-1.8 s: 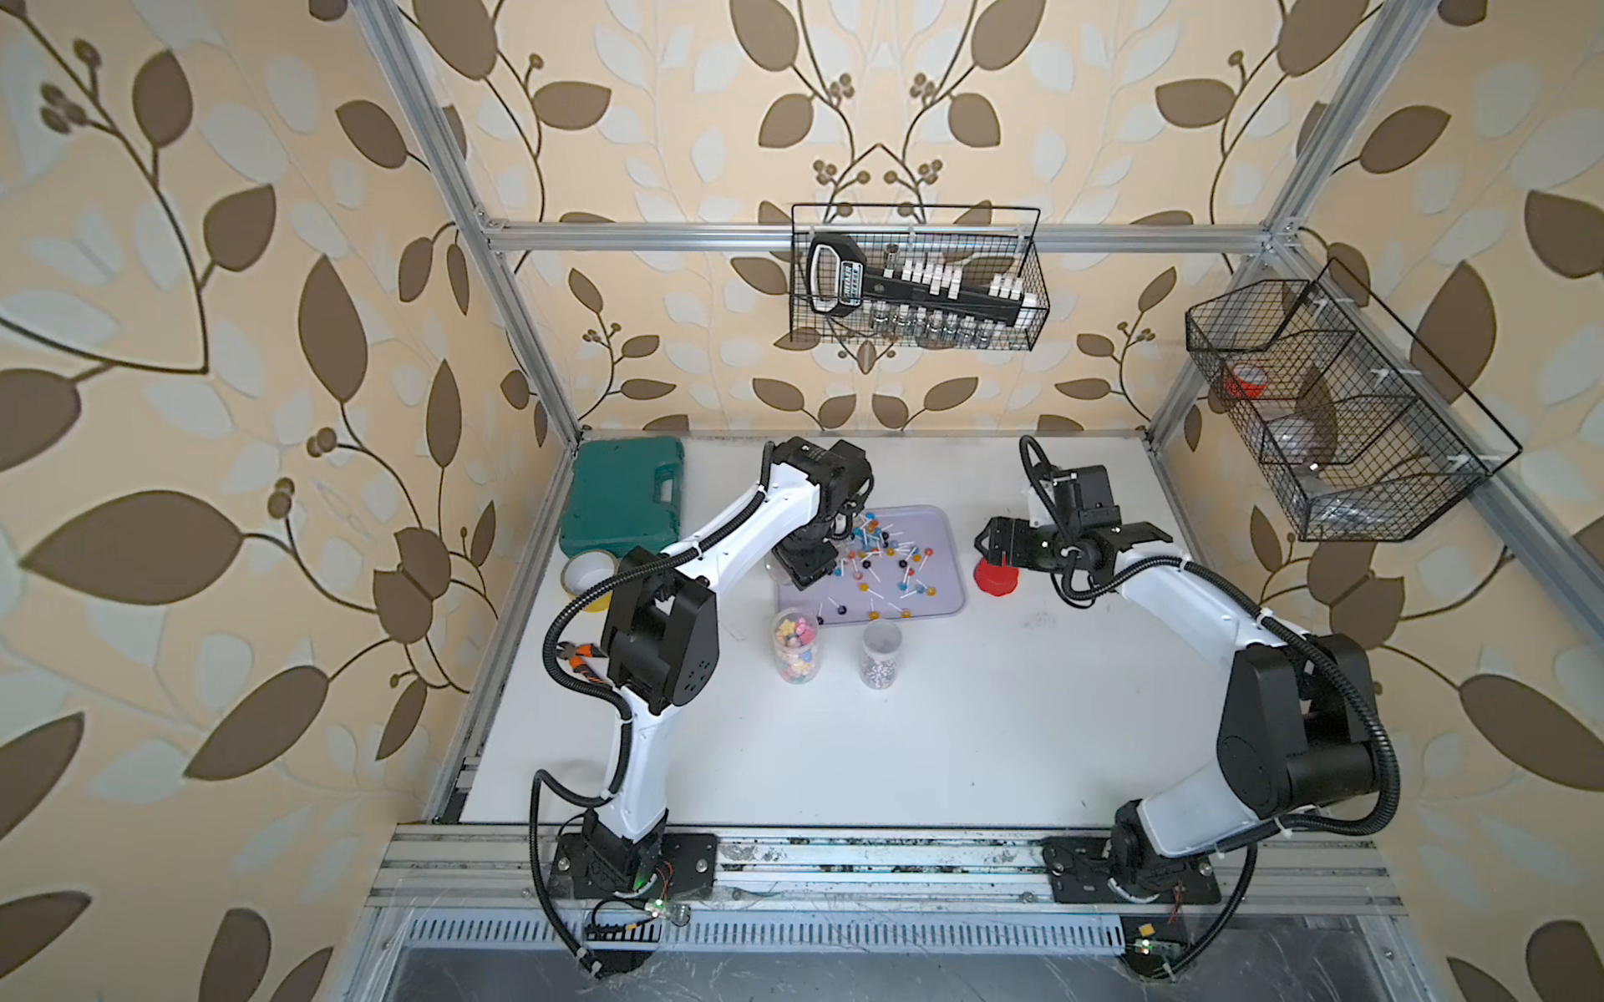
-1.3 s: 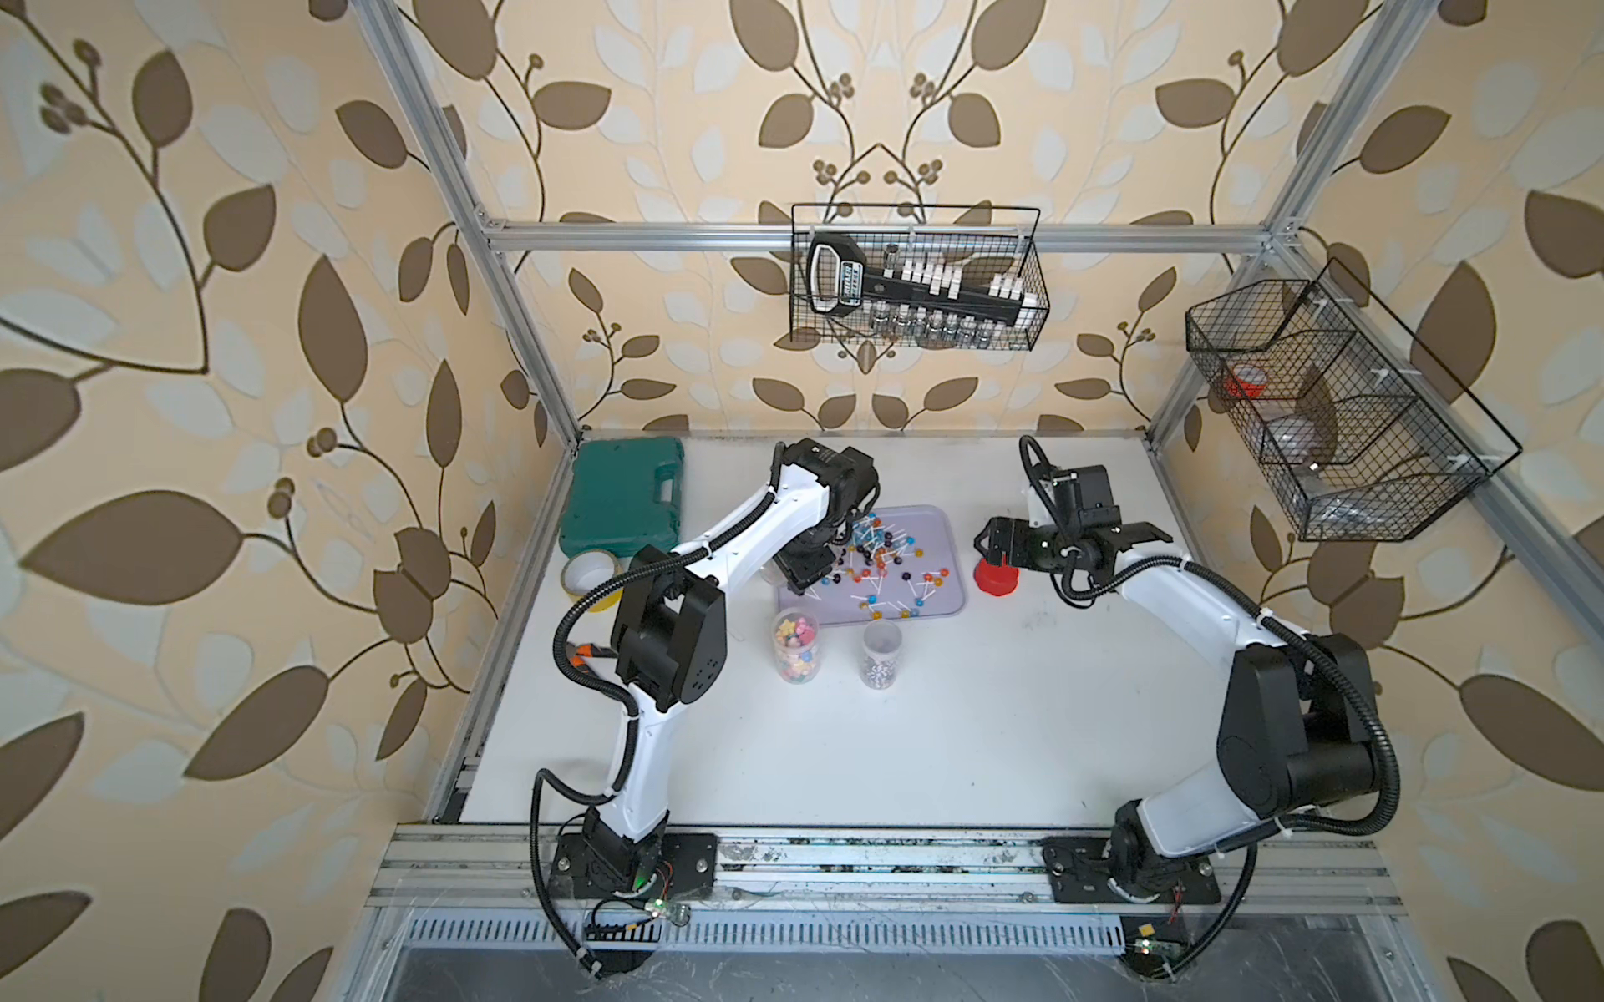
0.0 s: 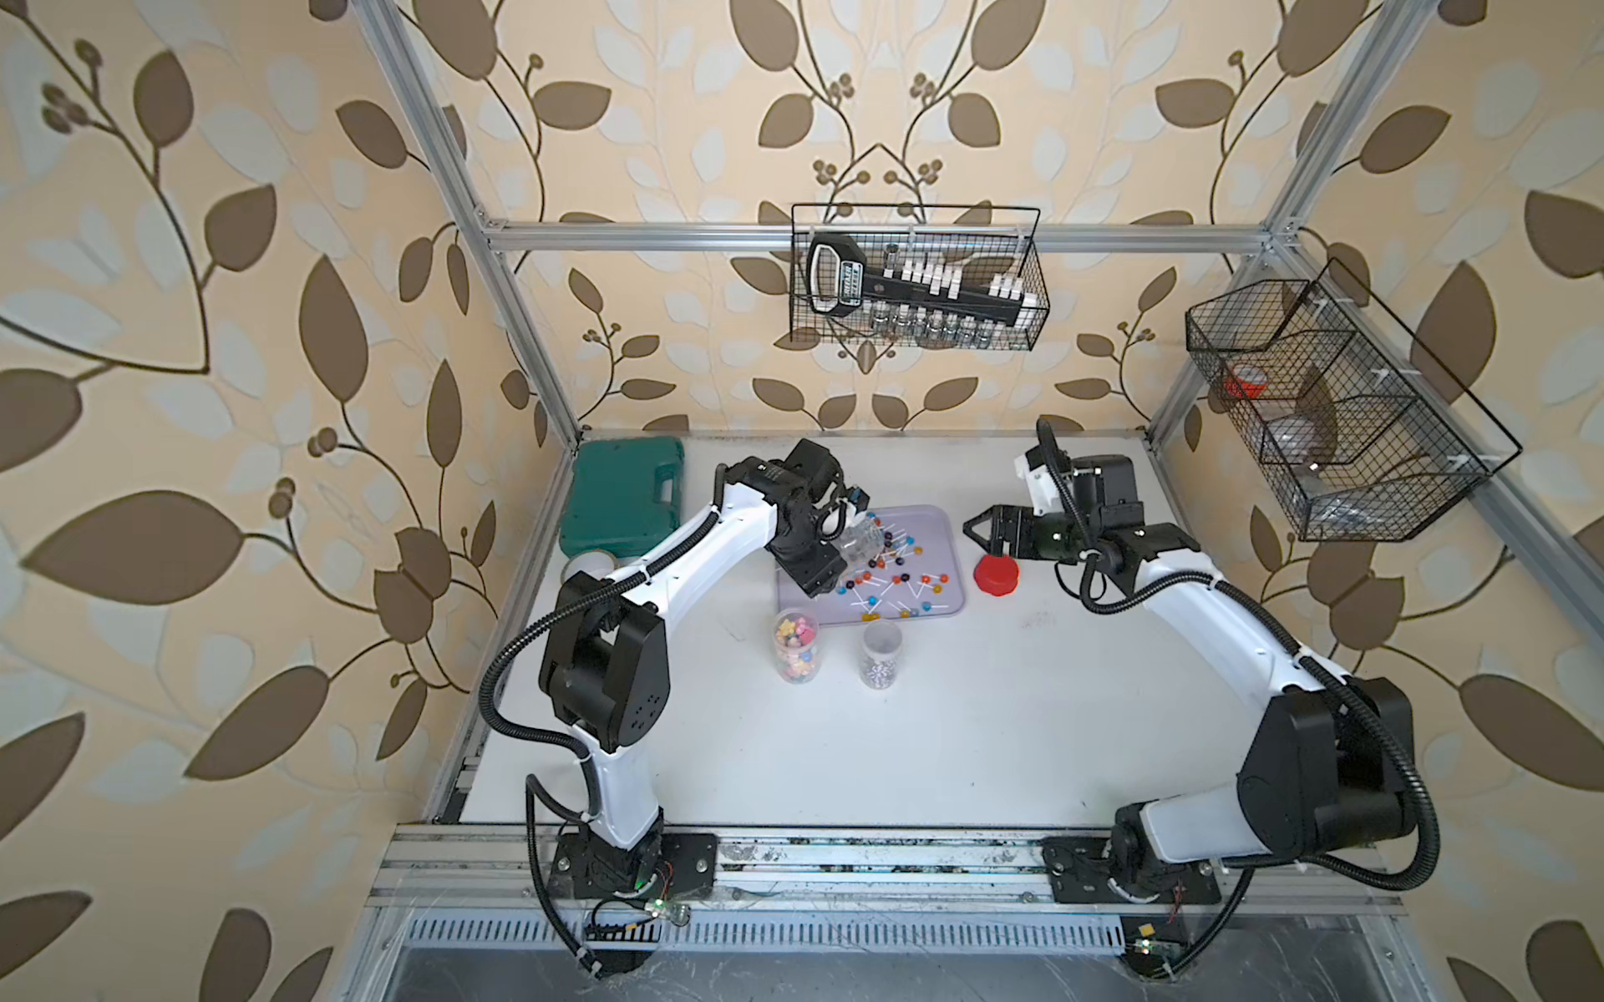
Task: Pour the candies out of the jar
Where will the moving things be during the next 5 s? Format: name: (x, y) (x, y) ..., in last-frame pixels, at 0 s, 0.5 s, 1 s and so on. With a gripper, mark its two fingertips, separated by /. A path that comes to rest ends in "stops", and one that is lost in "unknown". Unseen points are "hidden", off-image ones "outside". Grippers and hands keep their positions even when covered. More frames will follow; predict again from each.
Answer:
clear plastic jar: (852, 541) (860, 546) (869, 551) (877, 556) (877, 556) (877, 556) (878, 555) (890, 539) (934, 526) (972, 517) (985, 513)
robot's left gripper: (799, 556)/(828, 588) (839, 567)/(862, 599) (848, 568)/(870, 599) (850, 567)/(872, 599) (849, 568)/(871, 600) (851, 570)/(873, 603) (850, 555)/(882, 598) (838, 538)/(875, 583) (730, 478)/(793, 505) (710, 480)/(772, 498) (669, 479)/(731, 483)
robot's right gripper: (965, 528)/(1005, 531) (930, 505)/(950, 500) (917, 525)/(930, 520) (908, 539)/(916, 535) (909, 544)/(913, 543) (910, 540)/(911, 540) (908, 543)/(909, 543) (920, 527)/(921, 526) (952, 497)/(954, 497) (976, 496)/(978, 495) (986, 488)/(989, 487)

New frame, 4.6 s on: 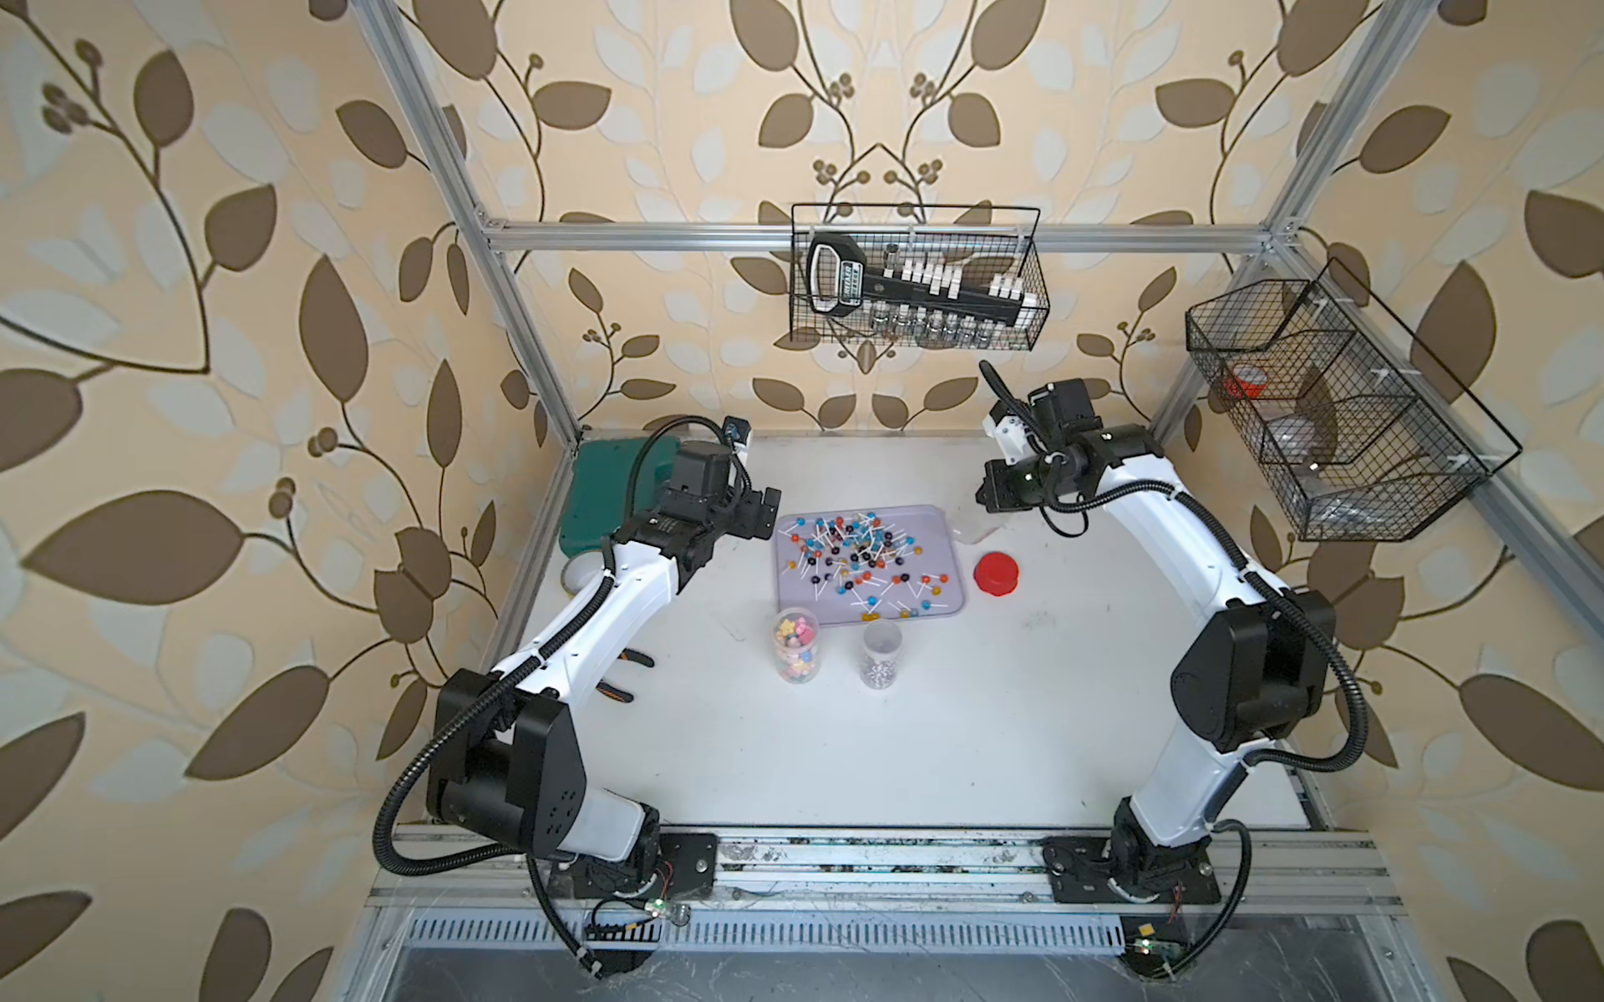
robot's left gripper: (706, 481)/(768, 497) (669, 479)/(730, 482) (679, 480)/(739, 484) (685, 483)/(744, 488) (687, 484)/(745, 488) (689, 484)/(747, 489) (676, 483)/(737, 481) (662, 511)/(724, 499) (658, 519)/(719, 507) (676, 500)/(733, 488) (680, 501)/(736, 490)
robot's right gripper: (979, 498)/(981, 498) (985, 485)/(987, 485) (980, 503)/(983, 503) (977, 509)/(982, 508) (969, 509)/(991, 506) (964, 469)/(1015, 460) (880, 531)/(933, 505) (796, 619)/(837, 572) (780, 656)/(817, 609) (784, 664)/(817, 620) (784, 657)/(811, 620)

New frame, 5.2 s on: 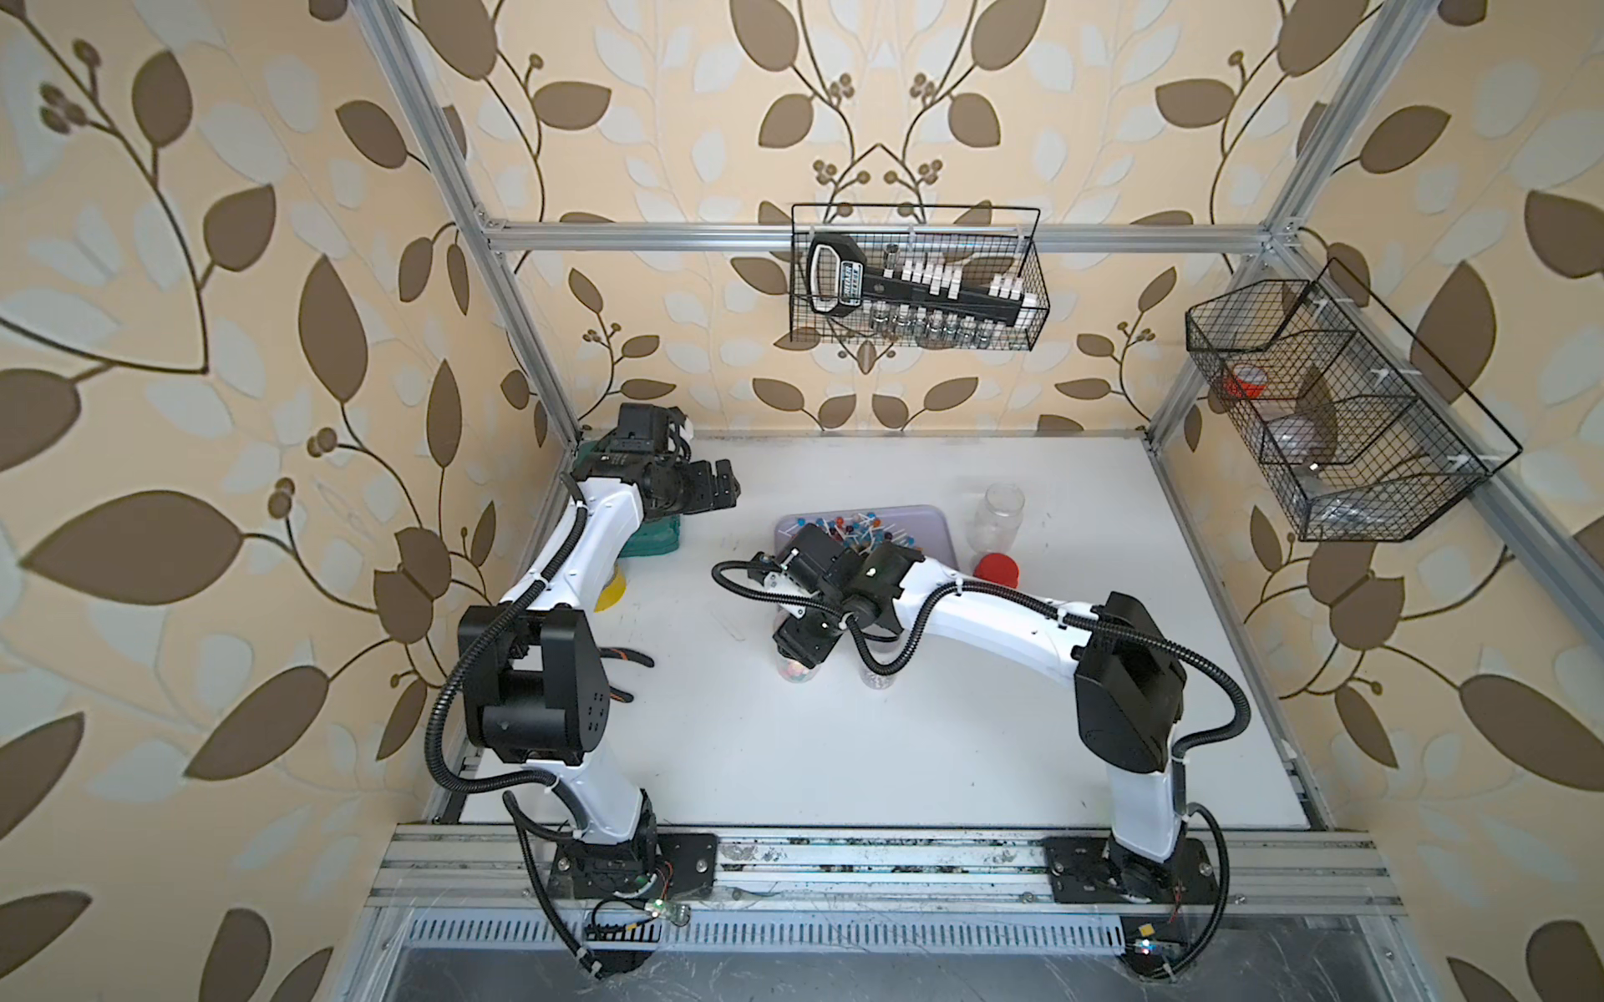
clear jar of pastel candies: (797, 646) (829, 601) (860, 557) (856, 545) (850, 537) (837, 531) (839, 531) (842, 531) (838, 530) (827, 529) (822, 536)
robot's left gripper: (680, 501)/(736, 490) (682, 501)/(738, 490) (725, 511)/(770, 511) (782, 511)/(806, 528) (813, 529)/(830, 550) (823, 539)/(835, 559) (826, 543)/(833, 558) (829, 544)/(835, 558) (827, 542)/(835, 556) (809, 541)/(826, 556) (792, 548)/(817, 575)
robot's right gripper: (784, 651)/(808, 618) (789, 640)/(812, 612) (854, 547)/(881, 533) (877, 523)/(898, 518) (863, 514)/(878, 514) (851, 511)/(866, 512) (851, 505)/(865, 507) (853, 503)/(866, 505) (852, 499)/(870, 503) (880, 479)/(899, 487) (882, 490)/(906, 507)

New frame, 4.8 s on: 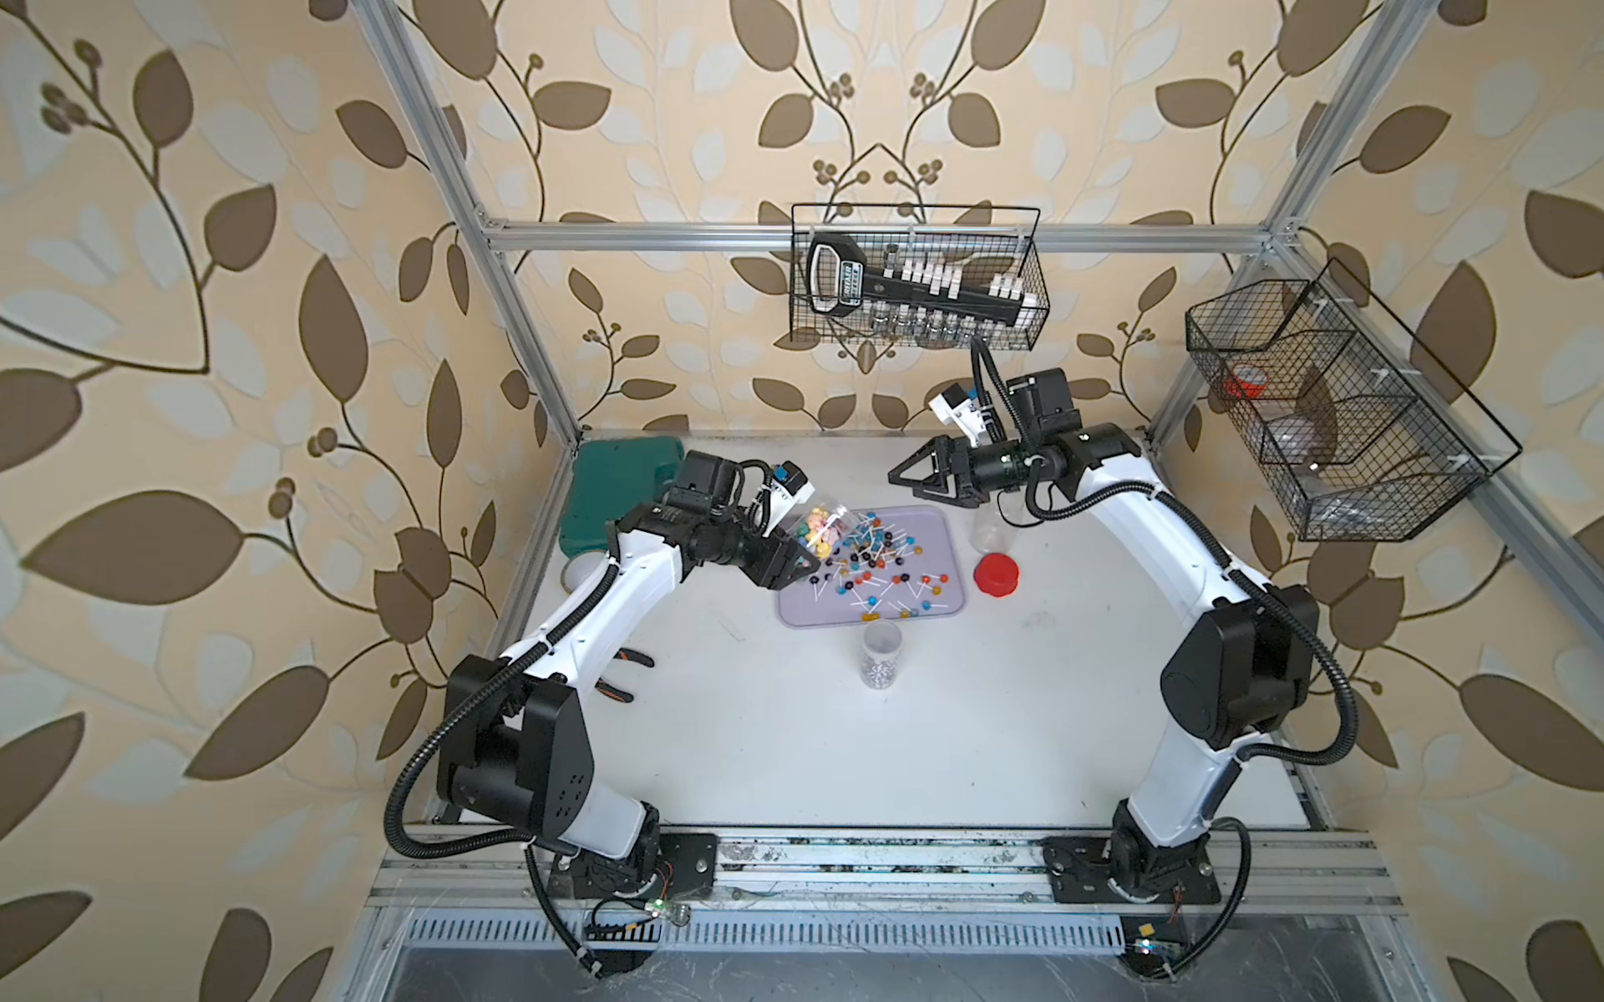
robot's right gripper: (891, 477)/(913, 492) (851, 514)/(875, 529) (844, 514)/(865, 527) (838, 513)/(859, 525) (838, 509)/(855, 518) (840, 508)/(854, 516) (838, 508)/(858, 519) (842, 504)/(856, 519) (845, 503)/(855, 516) (850, 504)/(859, 513) (864, 510)/(866, 506)

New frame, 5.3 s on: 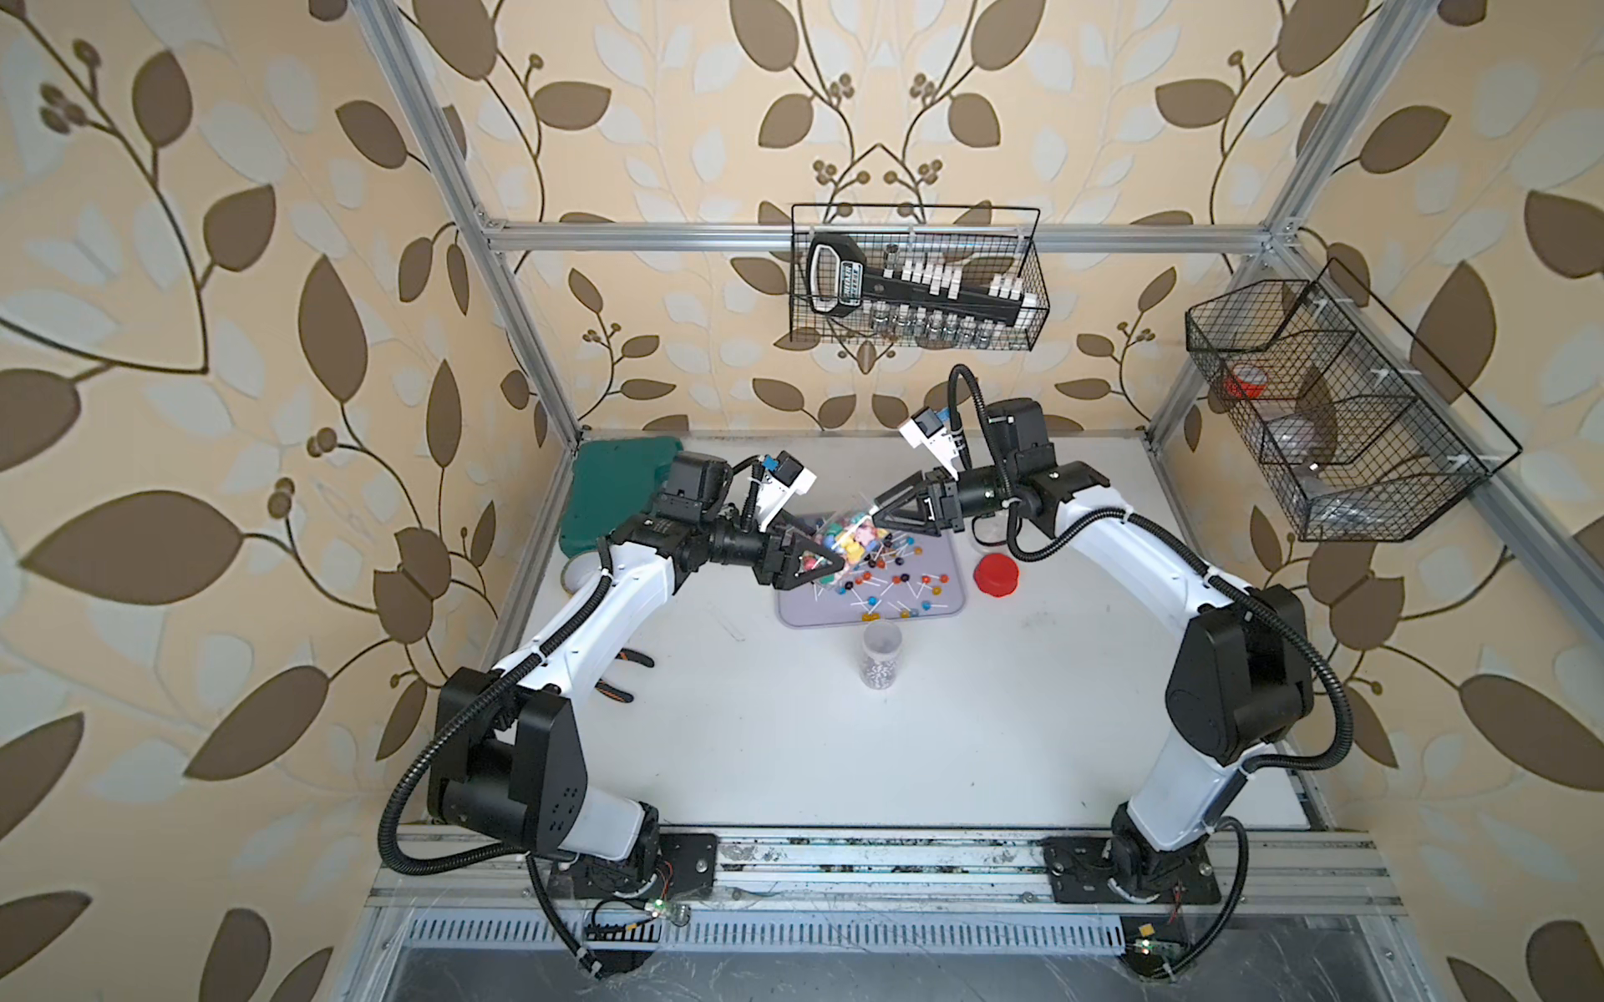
robot's left gripper: (824, 540)/(840, 560) (824, 536)/(840, 556) (792, 522)/(818, 544) (790, 515)/(816, 536) (795, 513)/(821, 533) (802, 512)/(826, 532) (804, 515)/(827, 535) (807, 515)/(830, 535) (811, 514)/(833, 536) (817, 521)/(839, 545) (819, 531)/(838, 552)
robot's right gripper: (874, 519)/(872, 509) (878, 506)/(878, 495) (889, 444)/(906, 457) (874, 483)/(894, 505) (859, 492)/(870, 519) (856, 493)/(862, 515) stops

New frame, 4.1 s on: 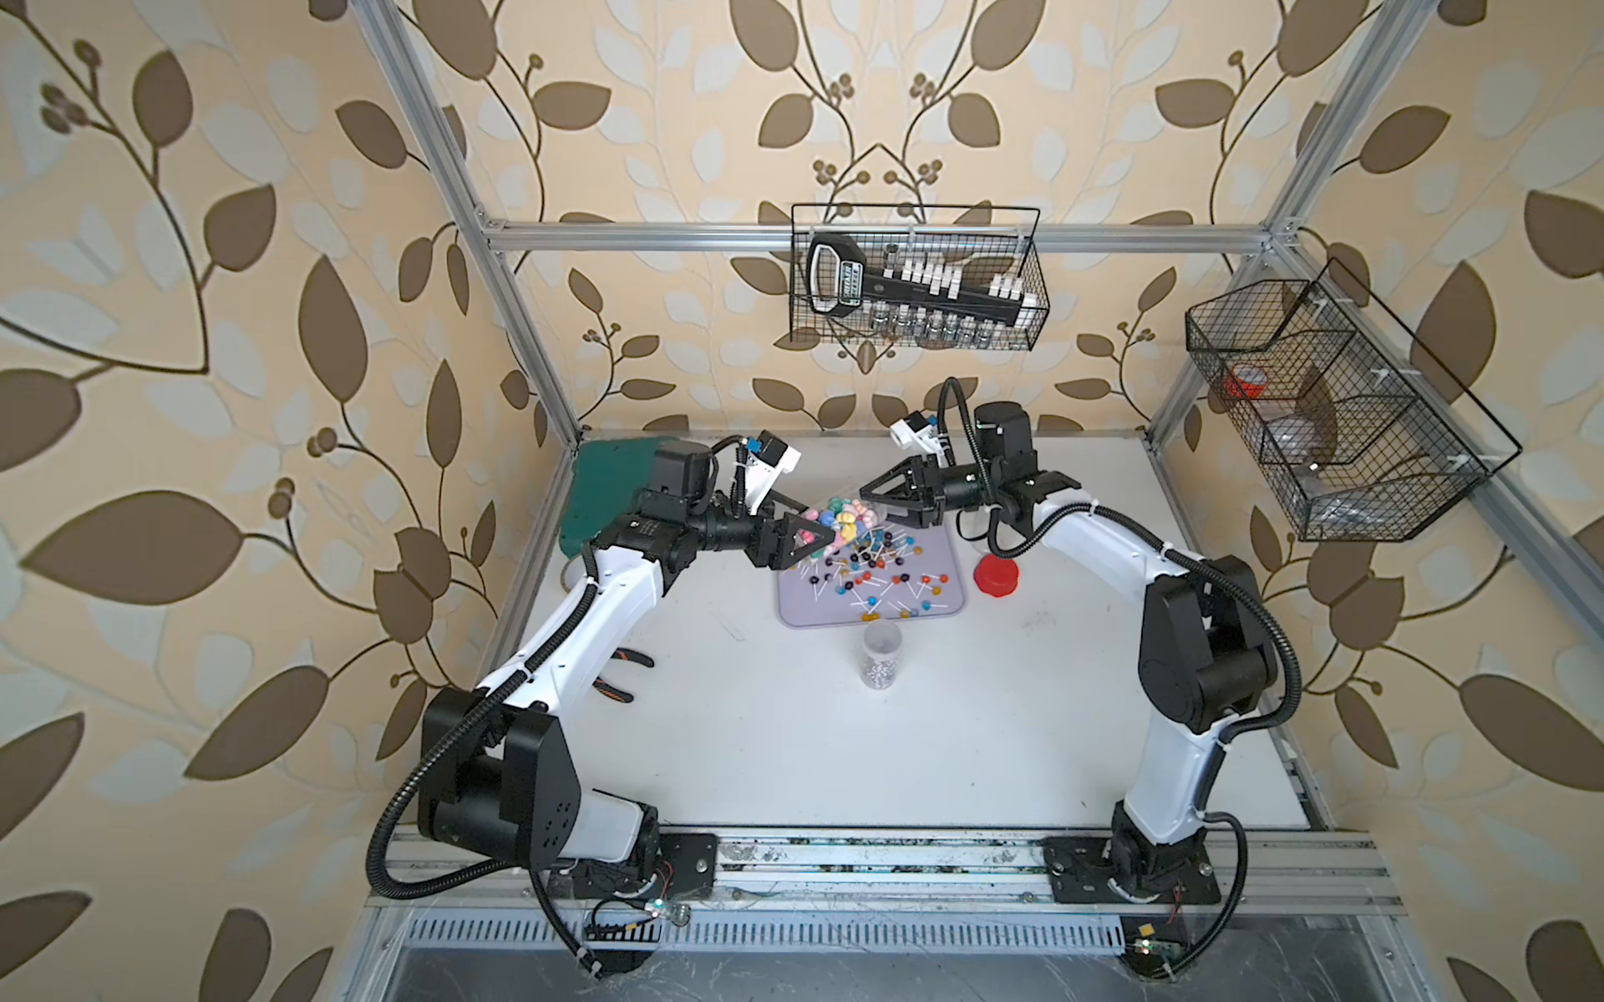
robot's right gripper: (862, 493)/(865, 509) (858, 494)/(861, 509) (858, 489)/(861, 502) (860, 499)/(865, 510) (859, 501)/(864, 512) (865, 484)/(871, 501) (926, 460)/(923, 474) (906, 469)/(903, 480) (892, 476)/(892, 486) stops

